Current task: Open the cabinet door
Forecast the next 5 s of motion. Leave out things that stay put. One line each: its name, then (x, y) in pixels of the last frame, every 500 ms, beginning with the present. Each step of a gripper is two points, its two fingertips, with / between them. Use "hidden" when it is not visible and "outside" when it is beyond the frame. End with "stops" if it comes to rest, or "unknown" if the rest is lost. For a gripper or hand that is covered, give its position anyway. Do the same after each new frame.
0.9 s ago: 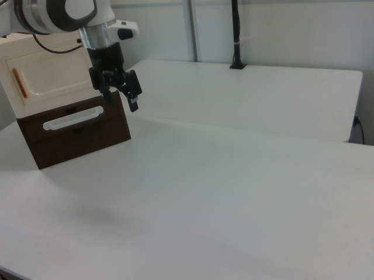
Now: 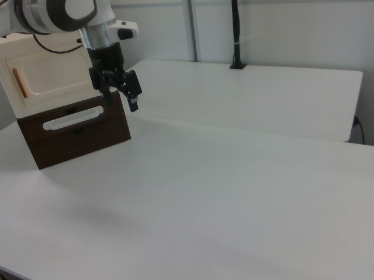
cream cabinet door with orange handle: (57, 72) (57, 72) (57, 72) (57, 72) (57, 72) (57, 72) (57, 73) (59, 75) (61, 77) (62, 78) (66, 78)
gripper: (136, 110)/(114, 105) (127, 106)/(102, 102) (71, 86)/(43, 85) (42, 76)/(12, 81) (30, 74)/(9, 79) (22, 80)/(17, 81) (22, 82)/(18, 83) (38, 91)/(18, 95) (41, 70)/(6, 76) (4, 59)/outside (30, 76)/outside

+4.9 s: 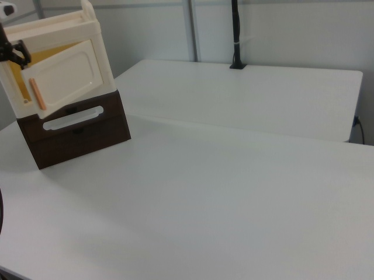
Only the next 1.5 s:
cream cabinet door with orange handle: (63, 78) (84, 79) (105, 75) (120, 71)
gripper: (25, 76)/outside (52, 76)/(21, 80) (95, 74)/(65, 78) (127, 85)/(100, 85)

